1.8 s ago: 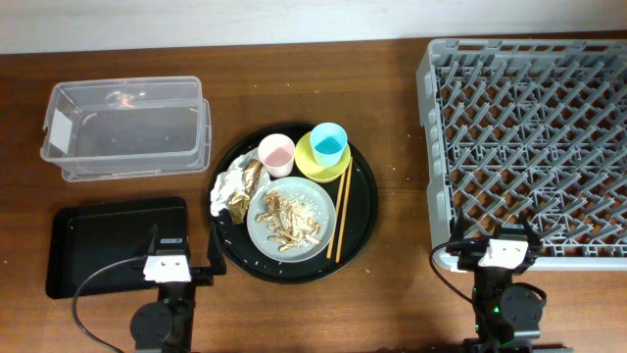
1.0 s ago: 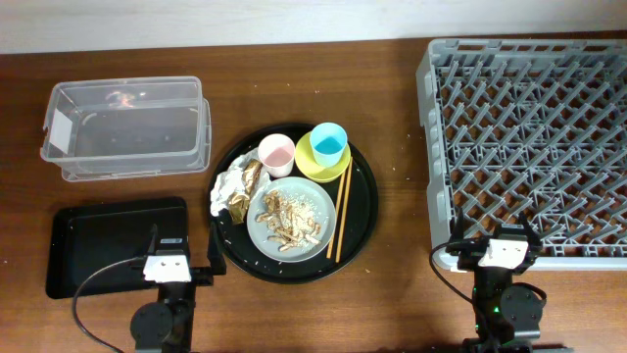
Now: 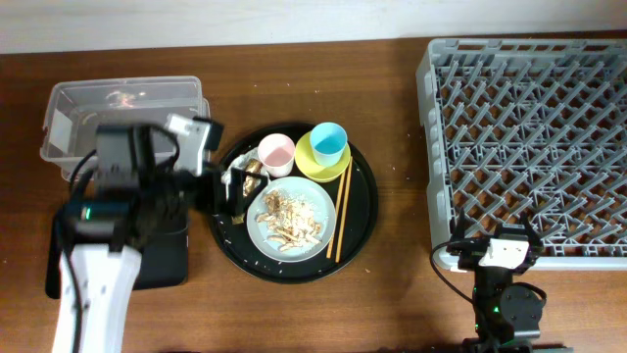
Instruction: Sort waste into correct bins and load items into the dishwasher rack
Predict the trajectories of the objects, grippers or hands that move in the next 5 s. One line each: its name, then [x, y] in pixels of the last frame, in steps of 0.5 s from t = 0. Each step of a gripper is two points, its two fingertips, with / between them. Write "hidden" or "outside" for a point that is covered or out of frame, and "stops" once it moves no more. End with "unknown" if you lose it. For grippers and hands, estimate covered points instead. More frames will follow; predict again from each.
blue cup: [328, 144] [328, 144] [328, 144] hidden [331, 129] [333, 142] stops
robot's left gripper: [223, 171]/[264, 181] [304, 106]/[354, 124] [338, 124]/[371, 137] [343, 150]/[354, 155] [357, 131]/[357, 131] [352, 139]/[352, 139] [330, 125]/[354, 132] [201, 122]/[240, 113] [208, 193]/[240, 172] [230, 183]/[244, 174] [186, 177]/[201, 170]

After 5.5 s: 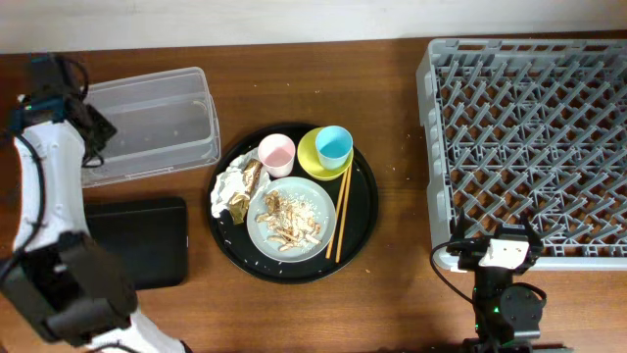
small crumpled white tissue: [228, 186] [228, 186] [228, 186] [228, 186] [228, 186] [228, 186] [228, 186] hidden hidden [118, 268] [118, 268]
robot's left gripper: [90, 143]/[90, 143] [31, 196]/[31, 196] [79, 176]/[79, 176] [76, 176]/[76, 176] [61, 151]/[61, 149] [194, 169]/[217, 155] [212, 182]/[233, 170] [230, 186]/[230, 186] [142, 188]/[142, 188] [106, 247]/[134, 202] [221, 181]/[251, 176]

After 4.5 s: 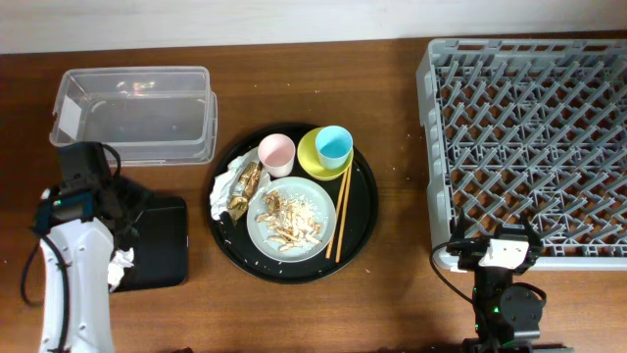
large white napkin: [238, 182] hidden hidden hidden [198, 184] [127, 217] [111, 227] stops
gold wrapper: [244, 191] hidden hidden hidden [229, 193] [229, 193] [229, 193] [213, 185] [166, 202] [114, 236] [114, 236]
robot's left gripper: [106, 247]/[134, 202] [221, 181]/[251, 176] [253, 187]/[275, 191] [258, 177]/[258, 177] [190, 153]/[190, 153] [88, 233]/[119, 191] [225, 186]/[245, 185] [228, 198]/[228, 198] [134, 179]/[134, 179] [95, 255]/[119, 212] [30, 229]/[48, 174]

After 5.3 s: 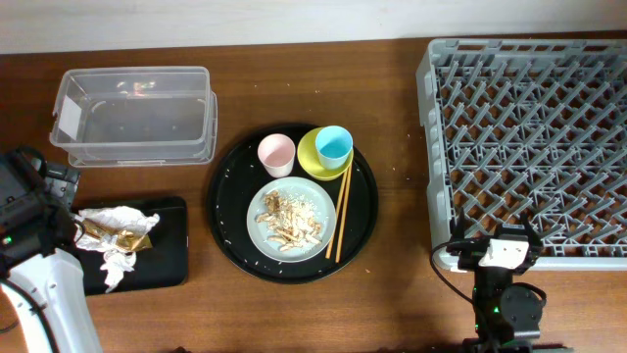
blue cup: [333, 146] [333, 146] [333, 146] hidden hidden [547, 118] [550, 136] [543, 147] [542, 161] [543, 177] [544, 181]
robot's right gripper: [463, 210]/[519, 214] [459, 226]/[482, 192] [302, 173]/[348, 159] [305, 144]/[341, 138] [316, 160]/[327, 158] [447, 88]/[447, 88] [573, 132]/[573, 132] [541, 154]/[541, 154] [582, 160]/[585, 166] [365, 145]/[389, 136] [249, 161]/[279, 146]

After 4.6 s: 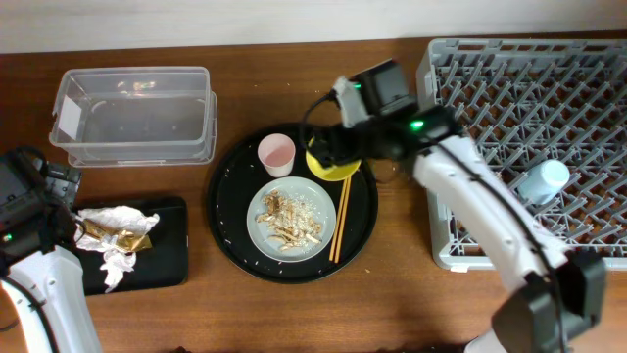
pink cup: [276, 155] hidden hidden hidden hidden hidden [592, 147] [596, 167] [598, 180] [599, 182] hidden
robot's right gripper: [308, 148]/[343, 137] [251, 164]/[278, 148] [269, 174]/[281, 164] [342, 100]/[343, 100] outside [601, 131]/[601, 131] [594, 148]/[594, 148] outside [596, 164]/[596, 165] [620, 154]/[623, 158] [356, 185]/[400, 177]

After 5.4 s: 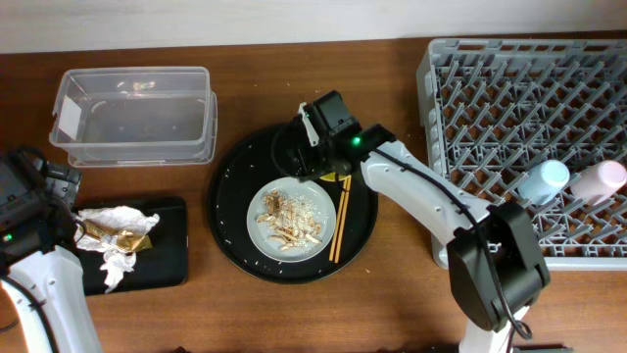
yellow bowl: [334, 154] [336, 154] [386, 121] [487, 74] [558, 83] [593, 93] stops
robot's right gripper: [296, 163]/[329, 149] [296, 152]/[321, 146] [309, 149]/[309, 149] [584, 65]/[584, 65] [581, 72]/[581, 72] outside [598, 29]/[601, 39] [593, 4]/[582, 10] [620, 49]/outside [575, 75]/[616, 86] [568, 99]/[582, 103]

